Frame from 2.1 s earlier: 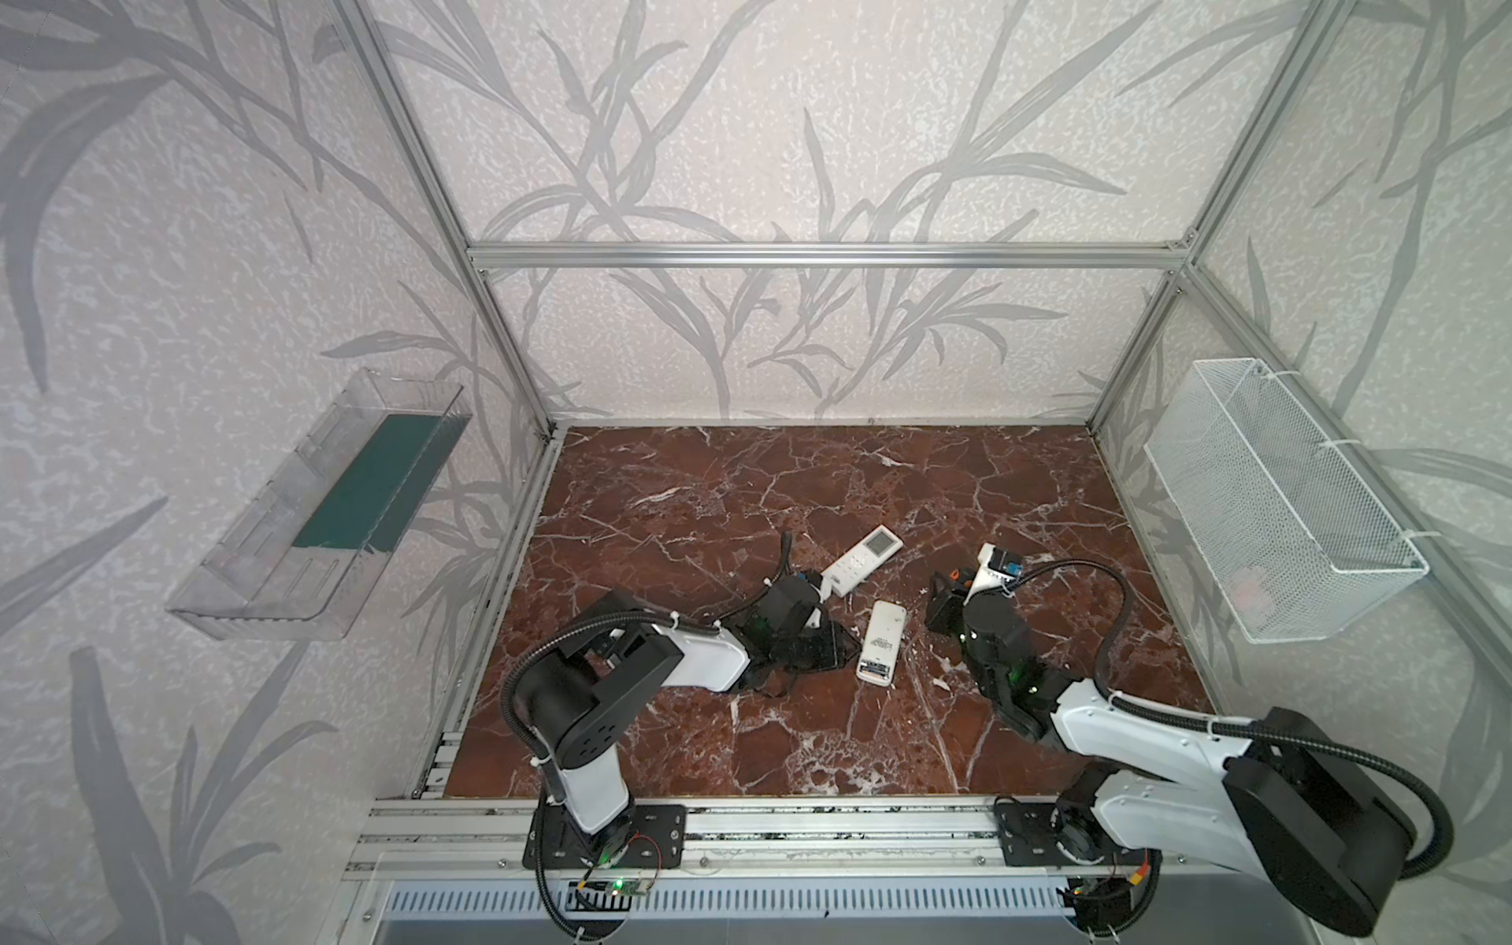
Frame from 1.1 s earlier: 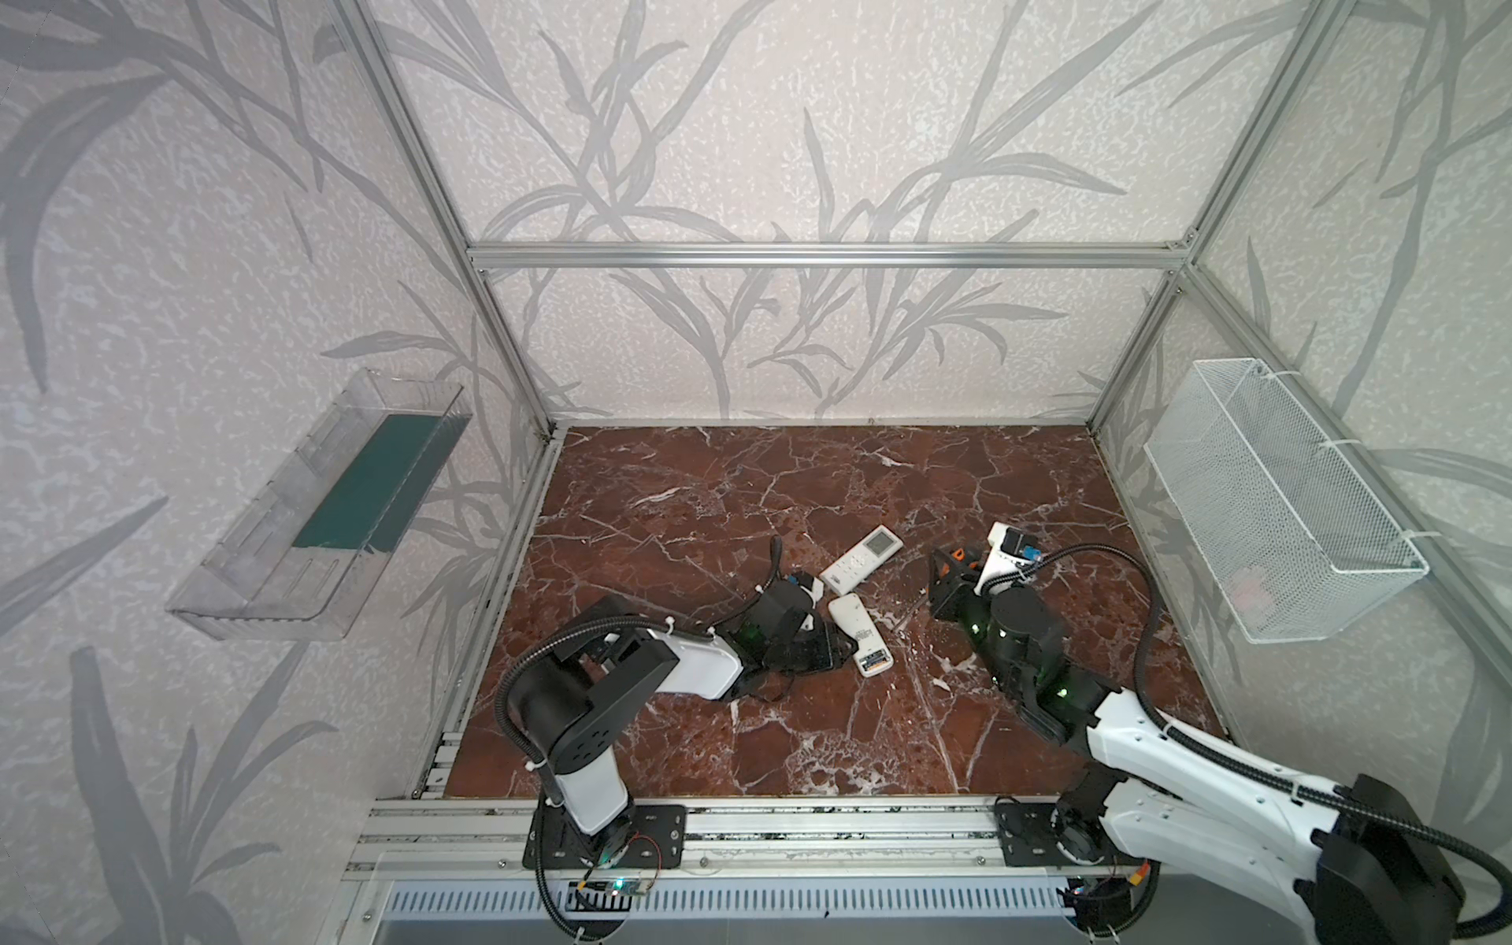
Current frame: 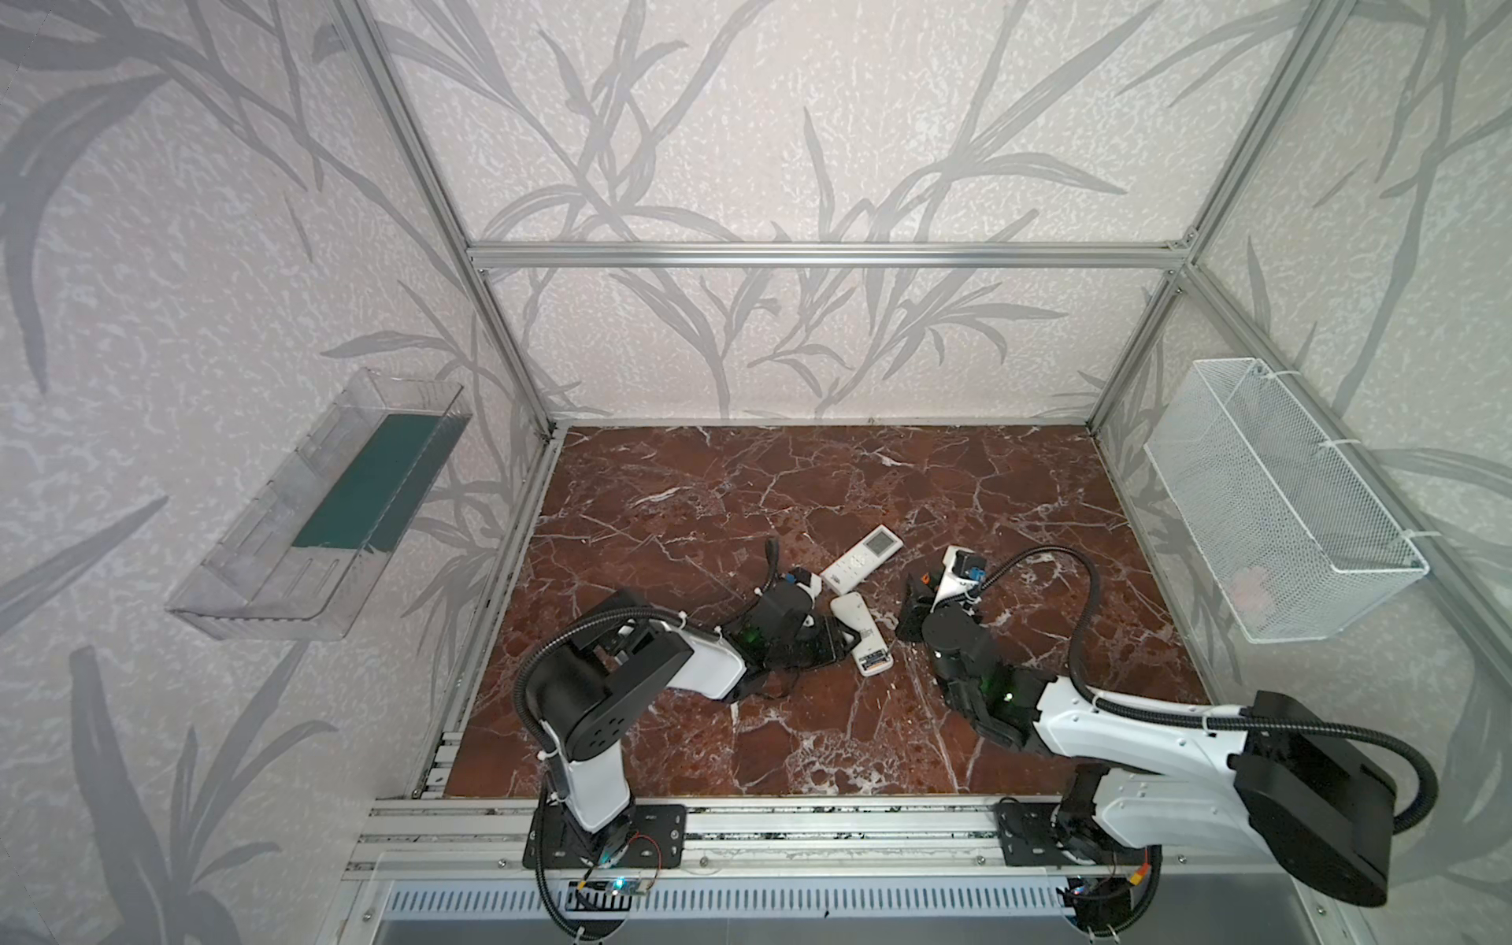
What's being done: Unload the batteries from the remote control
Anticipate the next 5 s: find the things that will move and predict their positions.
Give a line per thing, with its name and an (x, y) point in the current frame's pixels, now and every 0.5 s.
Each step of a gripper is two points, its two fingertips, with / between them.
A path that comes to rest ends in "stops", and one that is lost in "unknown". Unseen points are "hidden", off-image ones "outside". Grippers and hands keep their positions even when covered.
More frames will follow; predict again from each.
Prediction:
orange-handled screwdriver: (905, 617) (905, 615) (911, 608) (912, 595) (954, 569) (964, 598) (938, 595) (916, 593) stops
robot's left gripper: (846, 641)/(859, 637) (849, 650)/(861, 645) (852, 652)/(860, 649) (852, 655)/(860, 652) (869, 665)/(881, 662) (886, 662)/(900, 661) (879, 640)/(892, 640) (856, 630)/(869, 627) stops
robot's right gripper: (911, 573)/(928, 576) (911, 572)/(929, 576) (921, 565)/(937, 570) (917, 549)/(934, 553) (949, 529)/(967, 531) (959, 568)/(977, 571) (940, 564)/(956, 567) (910, 547)/(928, 547) (916, 540)/(934, 542) (918, 548)/(935, 550) (924, 554)/(941, 558)

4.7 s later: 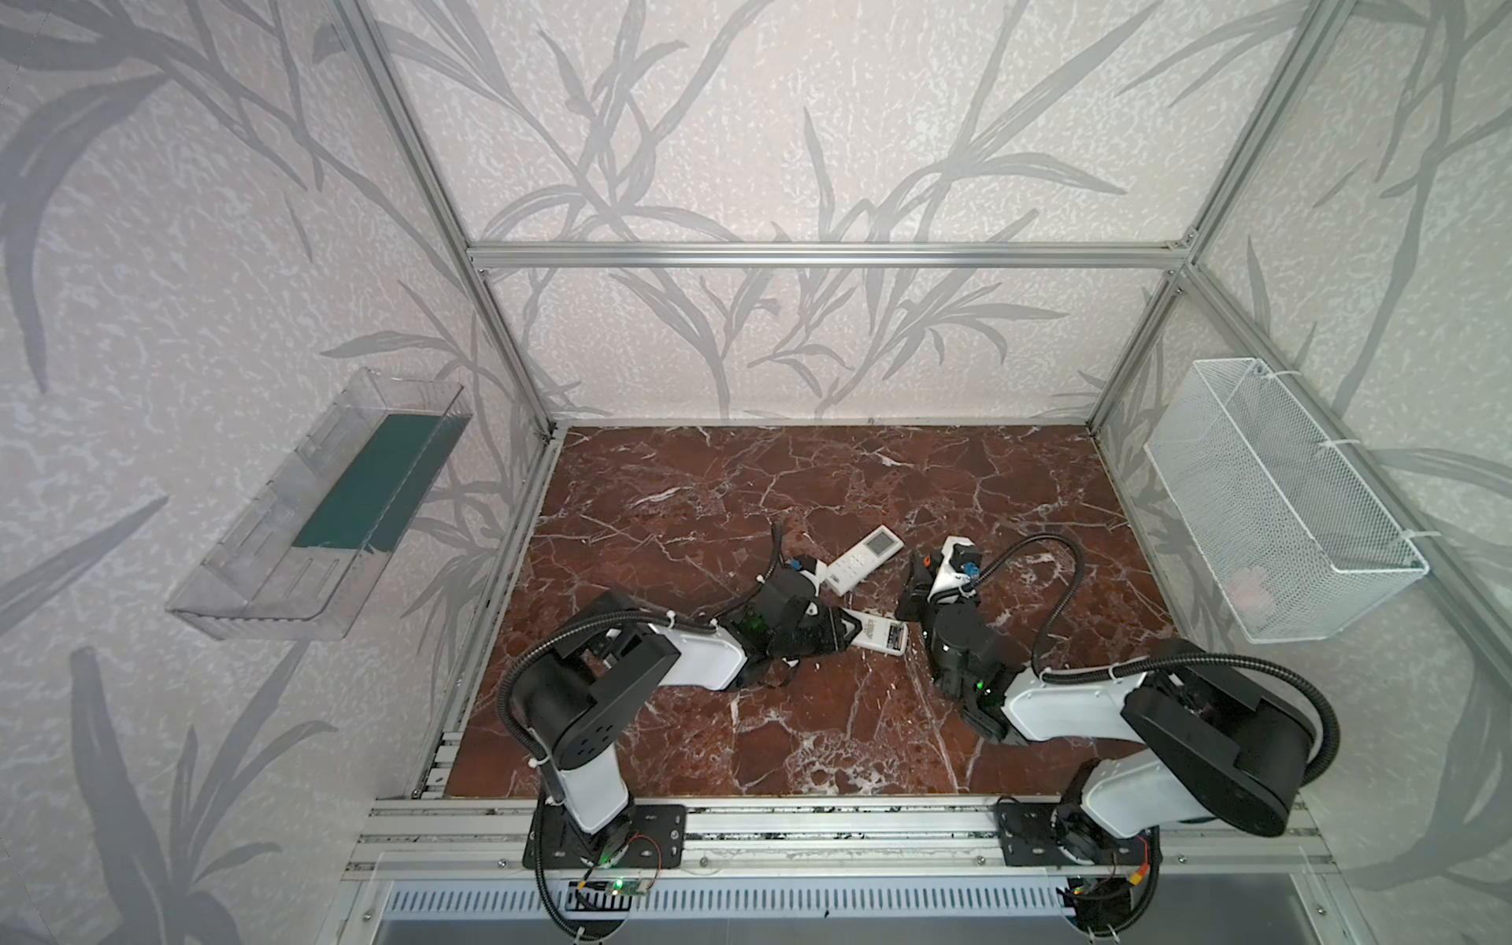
orange-handled screwdriver: (914, 593) (928, 598) (942, 603) (944, 604) (939, 602) (934, 599) (929, 597) (924, 594) (920, 589) (919, 573) (917, 556)
robot's right gripper: (915, 552)/(933, 554) (936, 558)/(952, 564) (955, 565)/(968, 574) (958, 570)/(970, 578) (944, 564)/(958, 570) (937, 559)/(951, 565) (933, 558)/(948, 563) (925, 556)/(940, 560) (920, 549)/(935, 553) (920, 534)/(936, 537) (910, 512)/(928, 510)

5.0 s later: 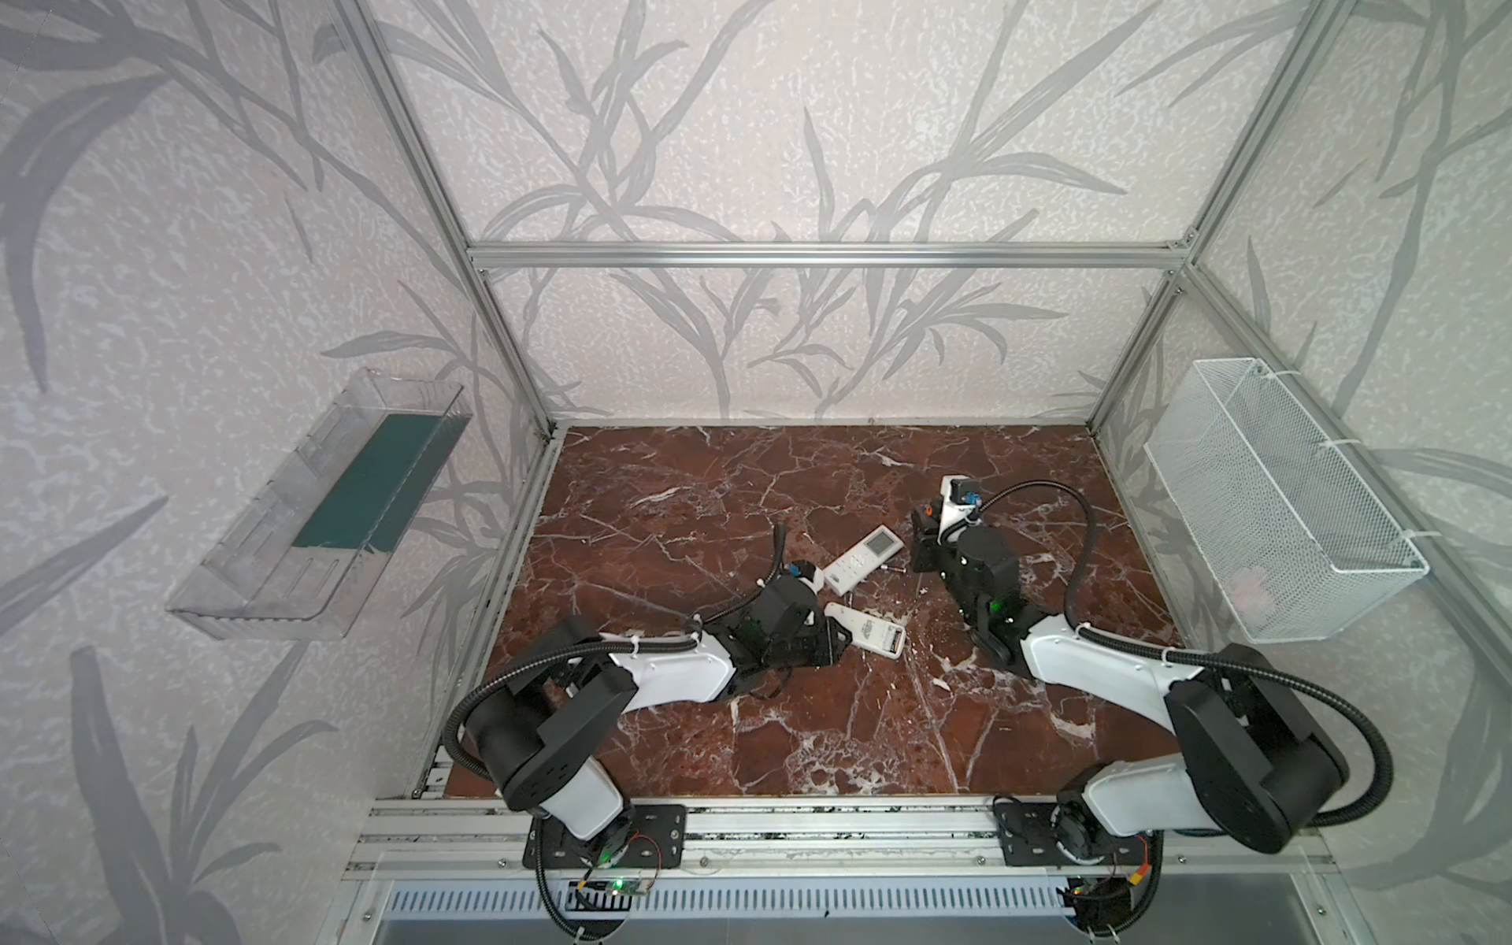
orange-handled screwdriver: (919, 555) (895, 569) (898, 598) (883, 596) (873, 578) (861, 591) (871, 602) (880, 605) stops
robot's left gripper: (838, 638)/(852, 638) (842, 656)/(855, 655) (822, 625)/(834, 623) (817, 615)/(831, 612) (825, 643)/(840, 642) (837, 654)/(851, 653) (837, 654)/(852, 653) (841, 650)/(854, 649) stops
robot's right gripper: (914, 510)/(931, 509) (882, 537)/(897, 533) (878, 563)/(892, 559) (869, 564)/(883, 559) (845, 554)/(857, 549) (839, 558)/(849, 553) (849, 566)/(859, 561) (860, 565)/(870, 563) (866, 566)/(875, 566) stops

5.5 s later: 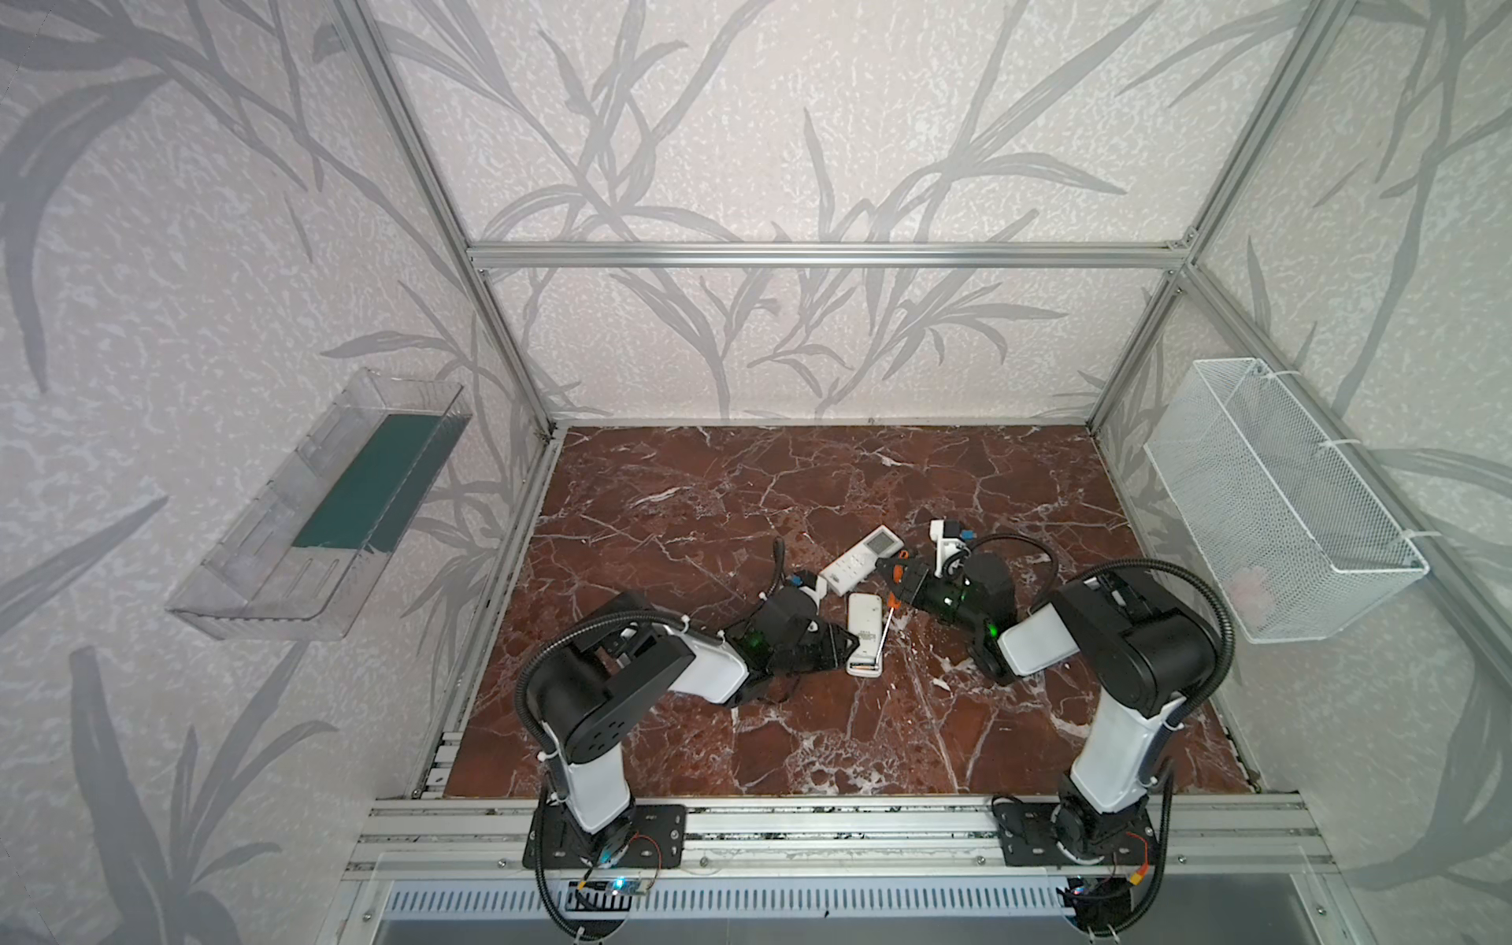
robot's right gripper: (880, 561)/(888, 565) (884, 557)/(891, 561) (882, 561)/(891, 564) (880, 565)/(887, 569) (884, 561)/(891, 565) (876, 565)/(884, 568) (871, 564)/(879, 567) (868, 562)/(877, 564) (875, 568)/(885, 567) (887, 583)/(900, 580) (890, 591)/(903, 588)

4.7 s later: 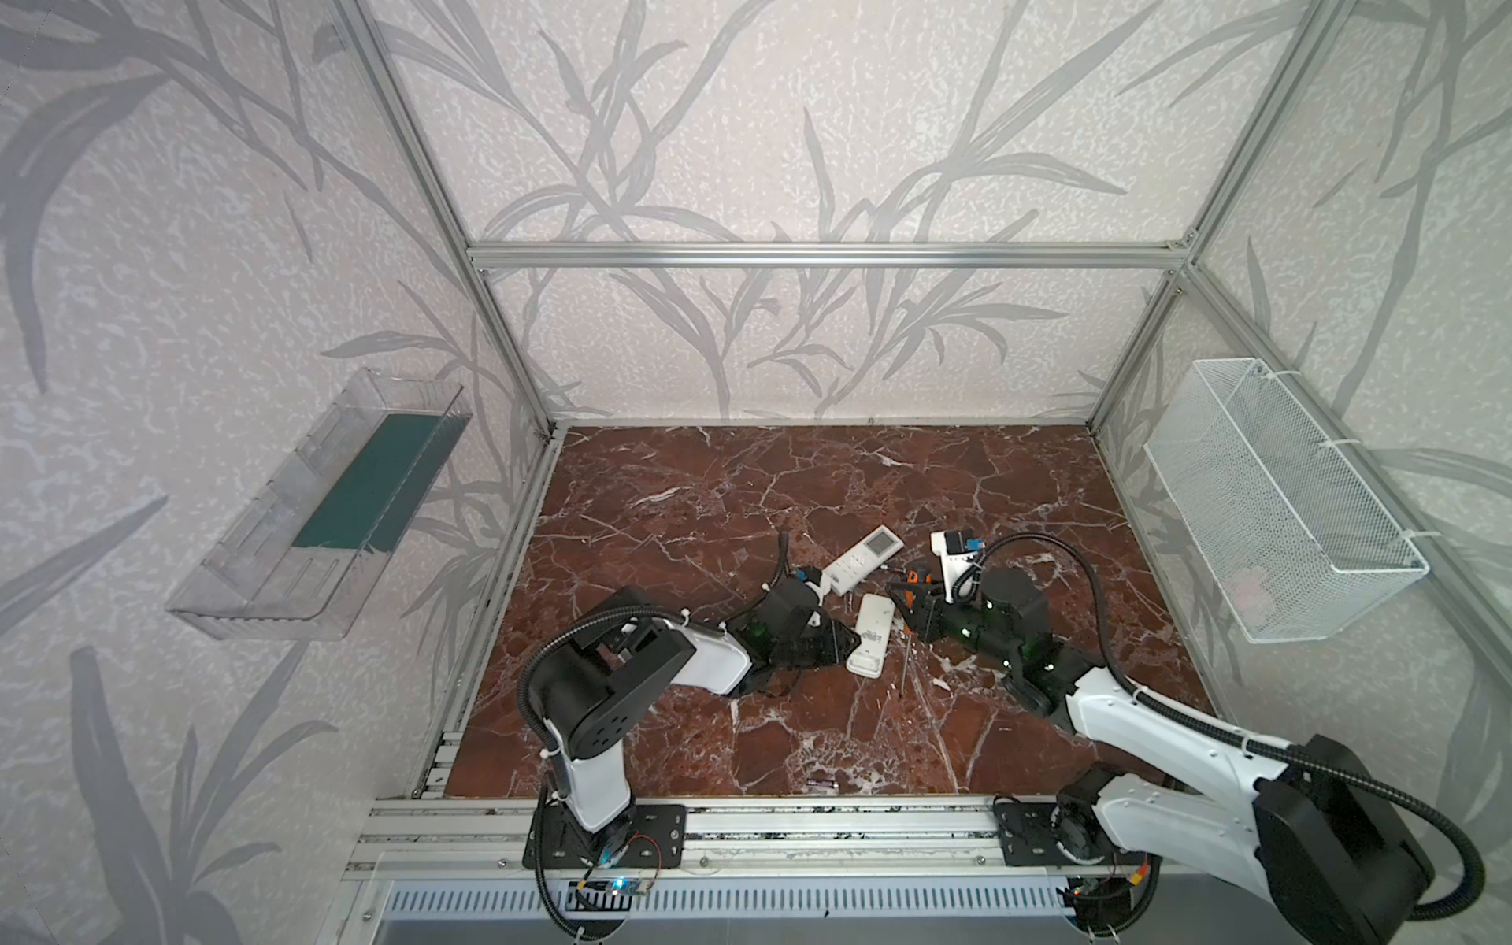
white remote with display: (862, 560) (862, 560) (862, 560) (862, 560) (862, 560) (862, 560) (862, 560) (862, 558) (858, 554) (835, 544) (829, 531)
orange-handled screwdriver: (907, 612) (919, 606) (957, 637) (962, 649) stops
robot's left gripper: (851, 641)/(860, 641) (838, 631)/(853, 632) (813, 618)/(831, 624) (807, 626)/(823, 637) (809, 632)/(825, 643) (805, 630)/(823, 643) (823, 564)/(858, 589) (833, 551)/(867, 579) (842, 545)/(867, 565) (826, 548)/(848, 556) (821, 537)/(843, 533)
robot's right gripper: (888, 586)/(900, 583) (895, 589)/(909, 586) (941, 588)/(957, 590) (938, 615)/(953, 618) (945, 627)/(961, 629) (944, 623)/(967, 626) (952, 594)/(979, 597) (946, 589)/(971, 593) (942, 580)/(966, 585) (934, 582)/(956, 589) (861, 590)/(881, 595)

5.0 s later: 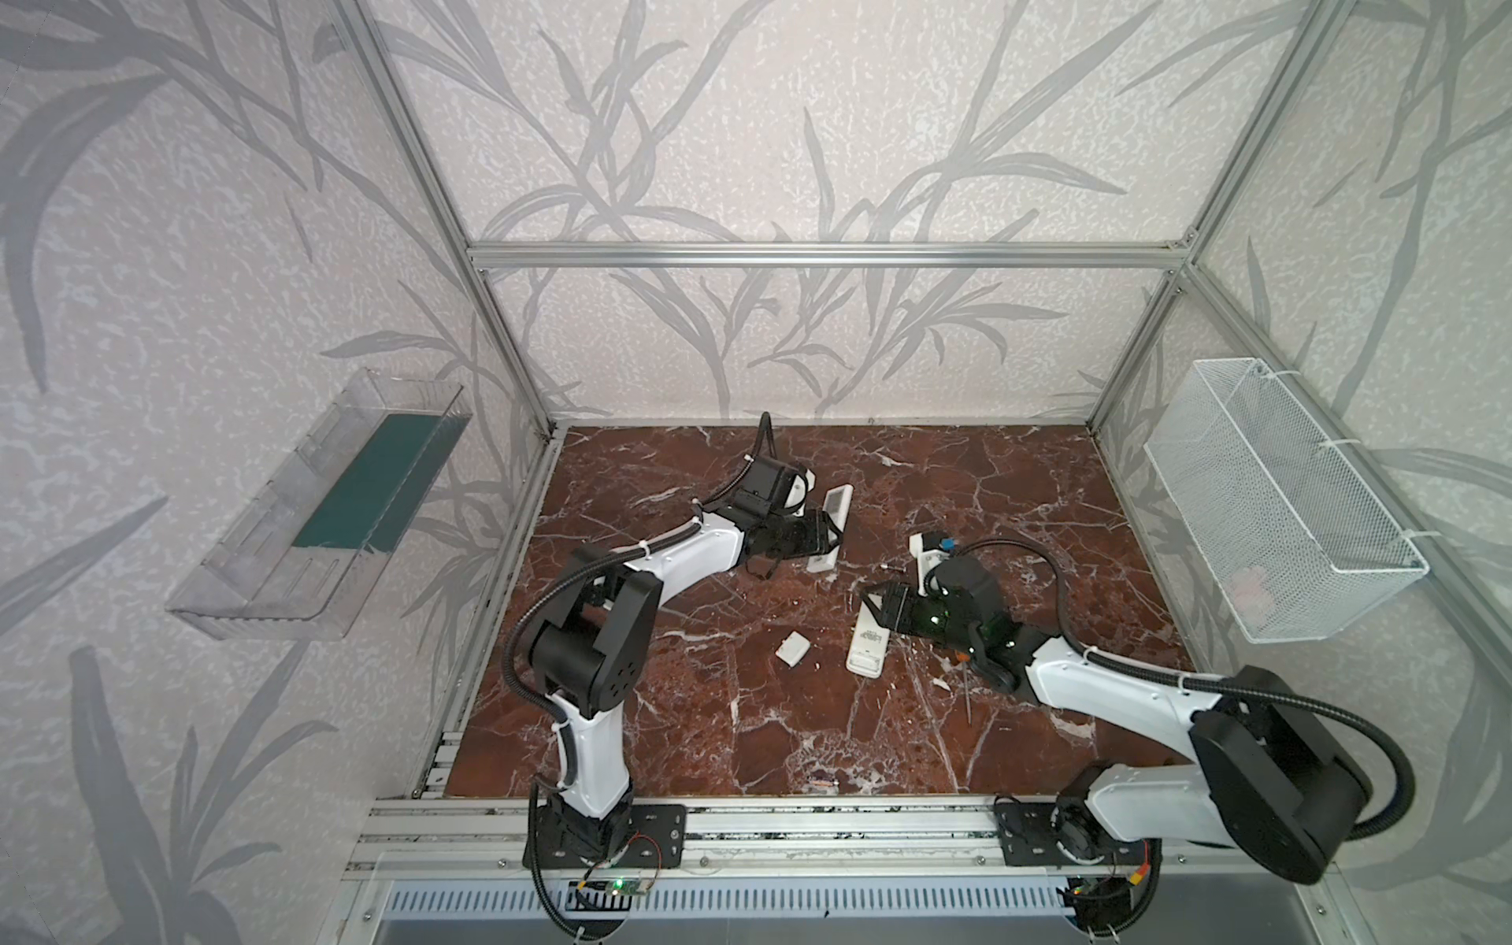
white remote with display: (829, 529) (827, 550) (829, 553) (829, 555) (829, 555) (828, 555) (820, 552) (808, 547) (798, 543) (795, 535) (780, 517)
robot's left gripper: (821, 537)/(843, 535) (821, 528)/(836, 522) (799, 536)/(817, 529) (778, 558)/(797, 550) (767, 564)/(787, 555) (761, 570)/(781, 561) (752, 556)/(770, 547) (763, 539)/(777, 529) (784, 542)/(796, 534) (798, 540)/(801, 537) (787, 517)/(790, 514)
robot's right gripper: (864, 590)/(884, 595) (823, 565)/(842, 568) (831, 555)/(858, 555) (812, 564)/(846, 554) (817, 577)/(851, 563) (822, 579)/(856, 564) (827, 583)/(853, 570) (817, 581)/(842, 564) (803, 578)/(826, 557) (798, 582)/(820, 559) (834, 532)/(870, 517)

